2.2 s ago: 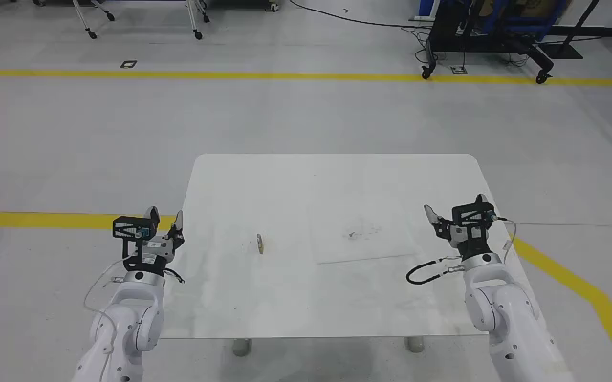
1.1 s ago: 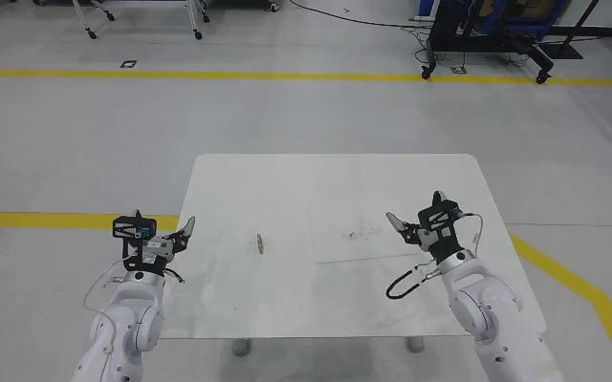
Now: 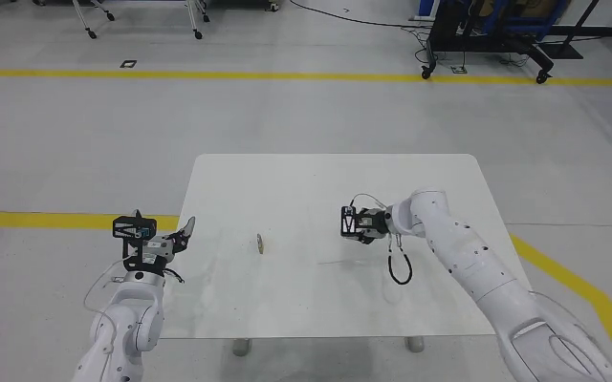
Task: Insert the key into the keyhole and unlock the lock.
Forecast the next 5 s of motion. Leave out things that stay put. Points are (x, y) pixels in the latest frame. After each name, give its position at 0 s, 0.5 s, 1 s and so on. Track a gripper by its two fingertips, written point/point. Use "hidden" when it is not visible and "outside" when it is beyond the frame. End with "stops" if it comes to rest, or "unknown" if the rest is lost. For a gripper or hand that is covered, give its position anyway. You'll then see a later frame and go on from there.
small silver key: hidden hidden hidden hidden (355, 230) (355, 229) (357, 221) (359, 214) (363, 206) (368, 197) (358, 193)
robot's left gripper: (138, 212)/(200, 219) (138, 212)/(200, 219) (138, 212)/(200, 219) (138, 212)/(200, 219) (177, 194)/(236, 216) (296, 182)/(326, 227) (300, 191)/(324, 233) (300, 182)/(329, 222) (272, 149)/(315, 183) (262, 149)/(310, 170) (286, 188)/(282, 183)
robot's right gripper: (346, 241)/(346, 221) (348, 236)/(348, 236) (347, 230)/(347, 230) (352, 234)/(352, 233) (352, 232)/(352, 232) (352, 232)/(352, 232) (352, 232)/(352, 232) (352, 232)/(352, 231) (364, 204)/(364, 204) (370, 198)/(370, 198) (358, 185)/(358, 185)

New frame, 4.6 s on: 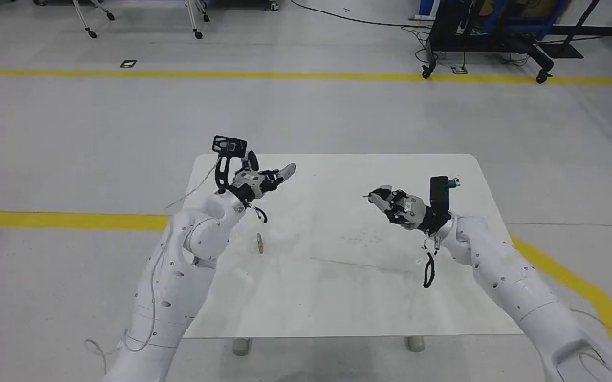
small silver key: (369, 196) (356, 192) (357, 192) (348, 198) (340, 203) (337, 205) (336, 205) (335, 200) (337, 209) (336, 220) (340, 208)
robot's left gripper: (256, 157)/(299, 168) (284, 186)/(283, 182) (284, 188)/(285, 184) (298, 195)/(282, 187) (324, 203)/(317, 198) (332, 204)/(331, 202) (335, 207)/(335, 207) (332, 200)/(332, 200) (332, 210)/(332, 210) (331, 220)/(331, 220) (332, 220)/(332, 220)
robot's right gripper: (368, 195)/(368, 195) (356, 190)/(356, 189) (356, 190)/(356, 189) (344, 198)/(344, 197) (338, 201)/(338, 201) (334, 203)/(334, 203) (336, 202)/(336, 202) (344, 201)/(336, 198) (345, 232)/(339, 219) (338, 220)/(337, 218) (338, 219)/(338, 219)

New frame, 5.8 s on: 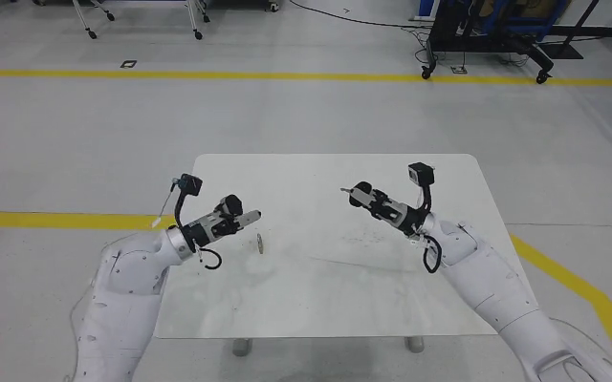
small silver key: (347, 190) (349, 188) (349, 188) (349, 188) (351, 184) (359, 163) (361, 163) (362, 176) (366, 185) (356, 190) (345, 194)
brass padlock: (260, 244) (260, 244) (263, 244) (269, 240) (276, 222) (286, 216) (303, 199) (315, 198) (322, 194) stops
robot's left gripper: (241, 202)/(261, 215) (248, 237)/(279, 243) (257, 239)/(278, 241) (267, 237)/(267, 238) (273, 215)/(273, 215) (293, 213)/(293, 212) (305, 195)/(305, 194) (328, 192)/(328, 191) stops
robot's right gripper: (350, 191)/(350, 190) (352, 188)/(352, 188) (352, 188)/(352, 188) (352, 188)/(352, 188) (352, 188)/(352, 188) (362, 164)/(362, 164) (368, 159)/(368, 159) (370, 180)/(370, 181) (372, 183)/(372, 183) (346, 202)/(346, 202) (340, 197)/(340, 197)

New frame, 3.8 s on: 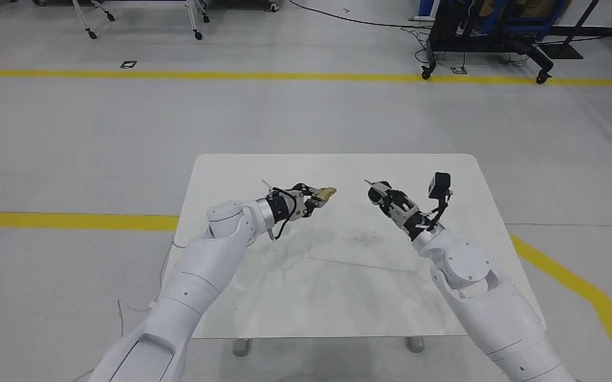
small silver key: (370, 183) (360, 188) (350, 192) (341, 196) stops
robot's right gripper: (372, 183)/(372, 183) (351, 199)/(351, 200) (343, 198)/(343, 198) (341, 194)/(341, 195) (339, 197)/(340, 197) (339, 196)/(339, 197) (340, 195)/(341, 195) (336, 195)/(336, 195) (334, 180)/(341, 210) (358, 175)/(340, 224) (340, 193)/(337, 202)

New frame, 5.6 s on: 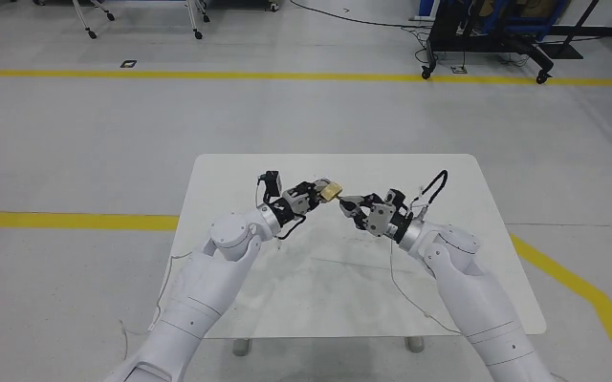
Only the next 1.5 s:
small silver key: (338, 198) (341, 199) (322, 200) (337, 230)
brass padlock: (328, 189) (329, 188) (318, 187) (333, 218)
robot's left gripper: (331, 182)/(331, 182) (326, 178)/(326, 178) (321, 177)/(321, 177) (337, 220)/(338, 220)
robot's right gripper: (340, 197)/(340, 197) (343, 199)/(342, 199) (372, 172)/(352, 211) (420, 167)/(386, 208)

